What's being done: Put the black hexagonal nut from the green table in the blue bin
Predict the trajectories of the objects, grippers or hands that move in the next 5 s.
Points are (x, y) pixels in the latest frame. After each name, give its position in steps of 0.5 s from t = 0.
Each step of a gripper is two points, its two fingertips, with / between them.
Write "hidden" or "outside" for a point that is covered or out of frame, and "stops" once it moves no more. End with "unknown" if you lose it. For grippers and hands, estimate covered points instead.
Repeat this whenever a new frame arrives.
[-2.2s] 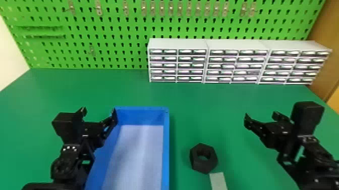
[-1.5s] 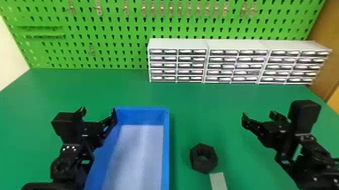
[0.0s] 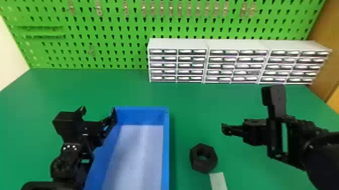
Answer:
robot's left gripper: (85, 108)/(113, 109) (86, 107)/(114, 109) (86, 107)/(114, 108) (85, 105)/(114, 106) (86, 104)/(114, 105) (85, 104)/(113, 105) (86, 104)/(114, 105) (85, 102)/(114, 104) (83, 101)/(112, 102) stops
robot's right gripper: (222, 125)/(242, 121) (214, 136)/(234, 131) (209, 141)/(228, 136) (204, 145)/(223, 138) (207, 146)/(225, 139) (206, 151)/(223, 143) (208, 152)/(225, 144) (208, 152)/(225, 144) (206, 154)/(222, 146) (207, 157)/(219, 151) (210, 158)/(216, 155)

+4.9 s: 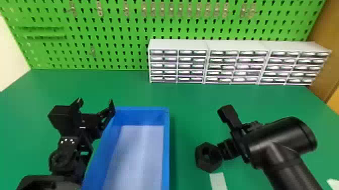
black hexagonal nut: (209, 157) (215, 155) (223, 144) (227, 126) (232, 103) (225, 94) (207, 97) (181, 111) (162, 120) (148, 126) (138, 136)
robot's left gripper: (82, 99)/(111, 100) (84, 100)/(112, 102) (86, 101)/(114, 102) (87, 102)/(115, 103) (89, 103)/(117, 104) (91, 103)/(118, 104) (92, 103)/(119, 105) (91, 103)/(119, 104) (89, 102)/(117, 104) (86, 101)/(114, 102) (83, 101)/(112, 102)
robot's right gripper: (210, 158)/(216, 155) (215, 157)/(221, 154) (225, 140)/(231, 138) (228, 124)/(234, 122) (234, 99)/(240, 98) (235, 86)/(242, 85) (208, 92)/(214, 91) (181, 109)/(187, 107) (164, 116)/(170, 113) (146, 124)/(152, 120) (137, 133)/(143, 128)

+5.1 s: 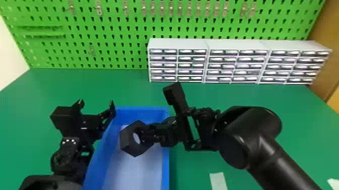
black hexagonal nut: (136, 139) (130, 149) (127, 150) stops
robot's left gripper: (83, 101)/(112, 102) (83, 100)/(112, 101) (84, 100)/(112, 101) (84, 100)/(112, 101) (85, 101)/(113, 102) (85, 102)/(113, 103) (85, 104)/(113, 104) (85, 106)/(113, 106) (88, 109)/(115, 109) stops
robot's right gripper: (137, 134)/(142, 129) (132, 141)/(147, 128) (137, 137)/(153, 125) (162, 109)/(179, 102) (194, 87)/(213, 84) (220, 82)/(241, 84) (234, 101)/(258, 102) (239, 110)/(265, 111) (240, 112)/(266, 113) stops

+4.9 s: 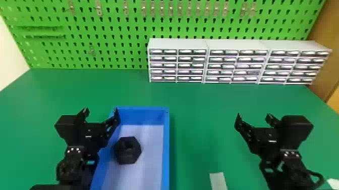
robot's left gripper: (88, 109)/(116, 109) (89, 108)/(117, 108) (89, 106)/(116, 106) (89, 105)/(116, 105) (89, 104)/(116, 105) (90, 105)/(117, 105) stops

